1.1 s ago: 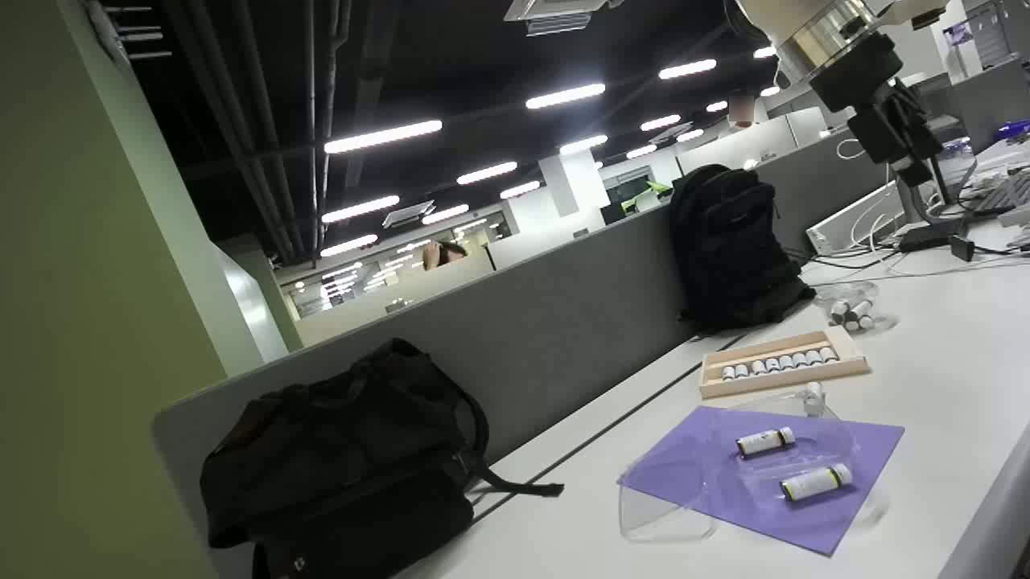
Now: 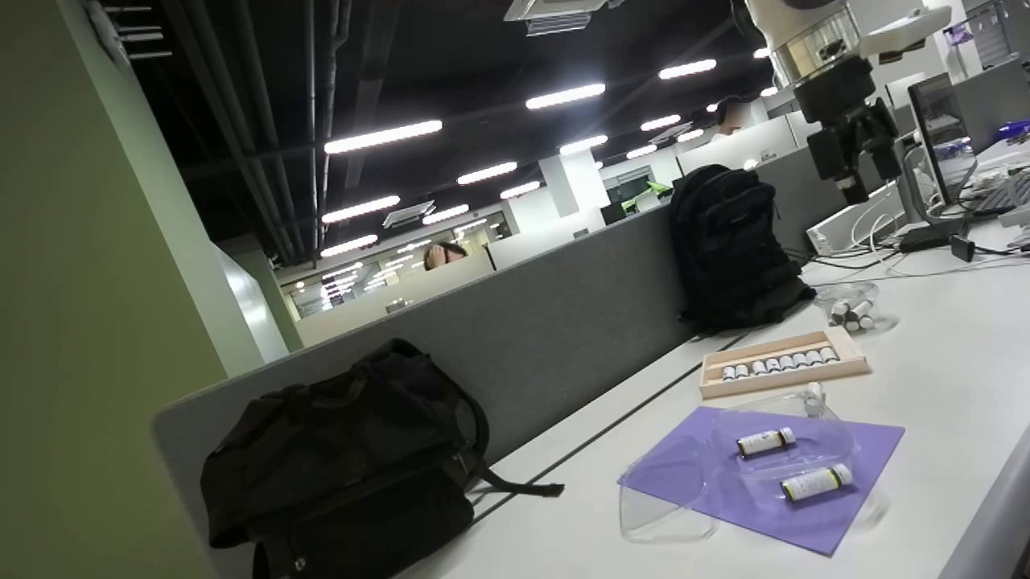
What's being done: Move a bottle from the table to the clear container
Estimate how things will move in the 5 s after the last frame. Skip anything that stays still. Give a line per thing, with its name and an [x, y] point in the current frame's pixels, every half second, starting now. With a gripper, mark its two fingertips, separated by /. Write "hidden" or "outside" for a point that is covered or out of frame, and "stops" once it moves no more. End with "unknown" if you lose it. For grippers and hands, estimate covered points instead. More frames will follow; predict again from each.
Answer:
small white-labeled bottle: [814, 399] [814, 399] [814, 399] [814, 399] [814, 399] [814, 399] [814, 399] [818, 398] [806, 357] [784, 359] [760, 379]
black robot gripper: [855, 203]/[893, 179] [814, 228]/[860, 204] [805, 255]/[855, 234] [788, 302]/[846, 290] [762, 346]/[824, 339] [766, 374]/[824, 367] [789, 400]/[843, 392] [809, 404]/[838, 399] [797, 363]/[817, 358] [773, 365]/[792, 360] [747, 386]/[767, 381]

